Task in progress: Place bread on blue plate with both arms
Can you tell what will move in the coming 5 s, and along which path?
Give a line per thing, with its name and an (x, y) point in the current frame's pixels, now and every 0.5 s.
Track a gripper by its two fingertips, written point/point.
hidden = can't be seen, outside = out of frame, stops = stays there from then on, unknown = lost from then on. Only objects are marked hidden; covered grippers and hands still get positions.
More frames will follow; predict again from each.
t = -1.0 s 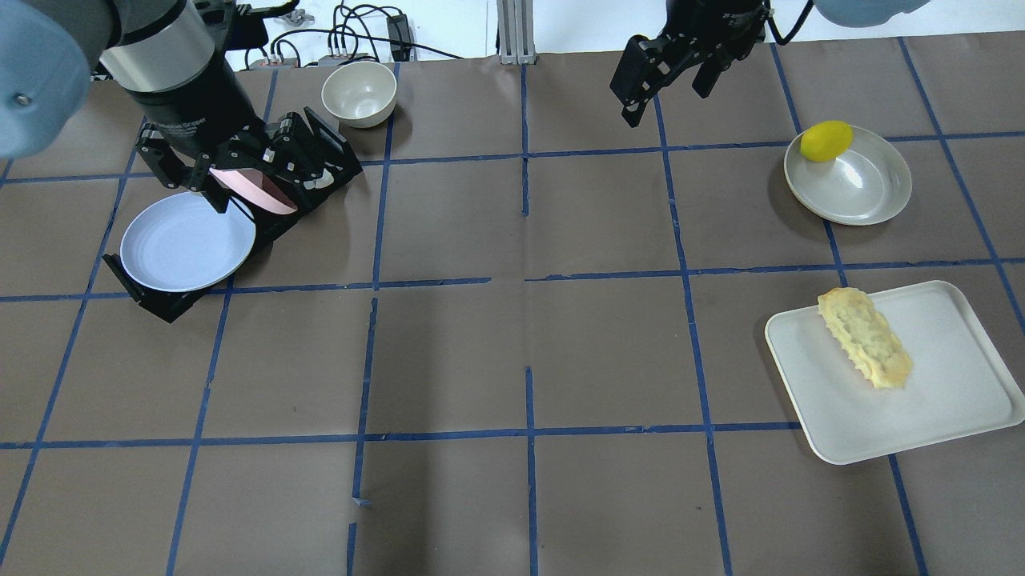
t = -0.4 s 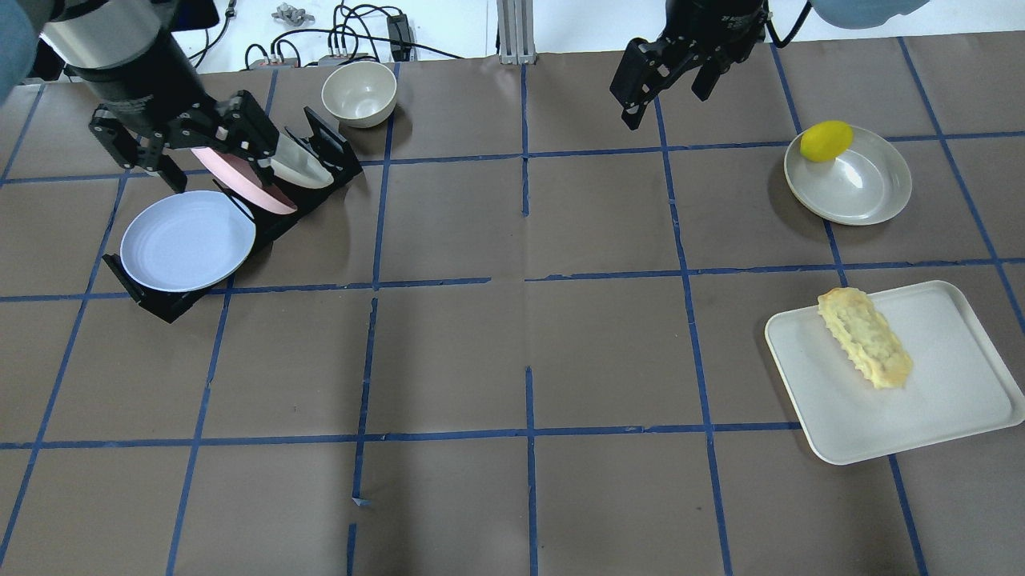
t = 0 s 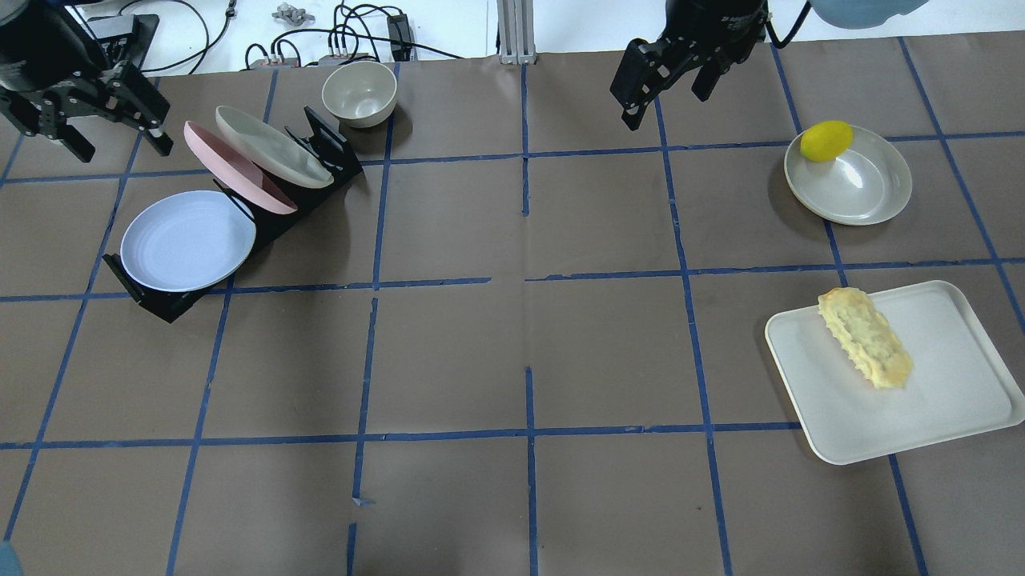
blue plate: (187, 240) (187, 240) (187, 240) (187, 240) (187, 240) (176, 235) (151, 232) (106, 227) (120, 234) (278, 262) (443, 269)
long yellow bread: (865, 336) (865, 336) (865, 336) (865, 336) (865, 336) (865, 336) (865, 336) (866, 339) (850, 318) (778, 260) (702, 256)
robot's left gripper: (91, 158)/(163, 152) (50, 203)/(99, 194) (91, 223)/(129, 211) (130, 245)/(162, 231) (149, 250)/(161, 244) (133, 235)/(138, 233) (104, 227)/(109, 226) (53, 216)/(58, 215) (52, 217)/(58, 217) (210, 249)/(217, 249) (396, 263)/(402, 262)
robot's right gripper: (631, 123)/(695, 98) (628, 123)/(693, 98) (614, 138)/(675, 110) (687, 183)/(741, 149) (791, 249)/(835, 212) (821, 302)/(857, 268) (832, 326)/(869, 296) (843, 326)/(862, 314) (839, 300)/(846, 297) (766, 236)/(772, 234) (681, 223)/(688, 221)

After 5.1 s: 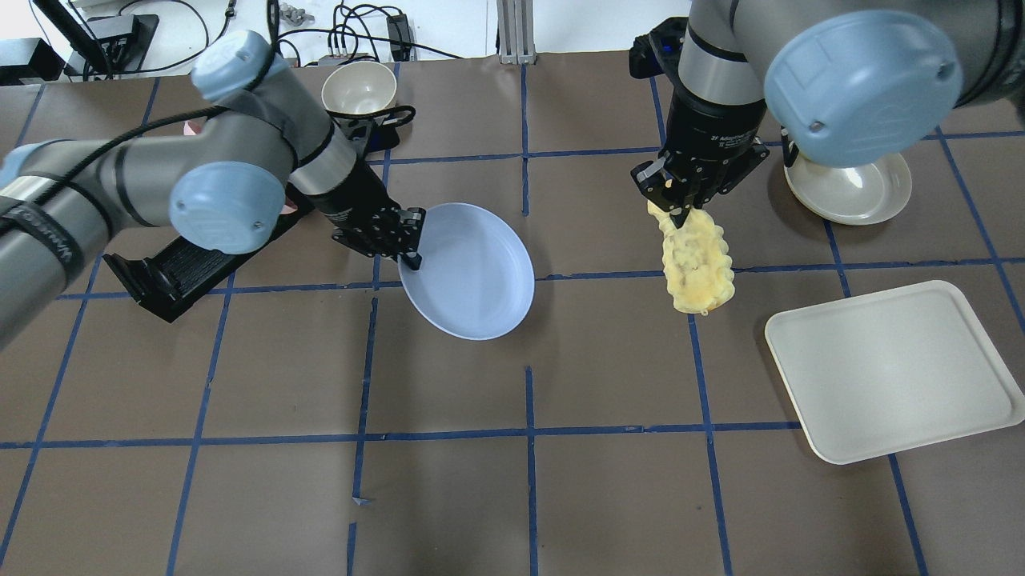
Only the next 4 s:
blue plate: (466, 270) (519, 282) (532, 291) stops
long yellow bread: (692, 256) (684, 261) (661, 262) (593, 261) (551, 271) (553, 257) (561, 248) stops
robot's left gripper: (412, 265)/(418, 264) (468, 279)/(474, 278) (469, 270)/(480, 267) (375, 237)/(421, 227) (260, 231)/(332, 225) (208, 217)/(291, 215) (201, 209)/(286, 206) (206, 217)/(290, 213) (192, 209)/(278, 204)
robot's right gripper: (678, 223)/(685, 221) (672, 229)/(679, 227) (649, 230)/(656, 228) (580, 229)/(586, 227) (541, 244)/(547, 242) (522, 235)/(558, 221) (530, 212)/(587, 189) (615, 205)/(678, 177) (678, 222)/(749, 195)

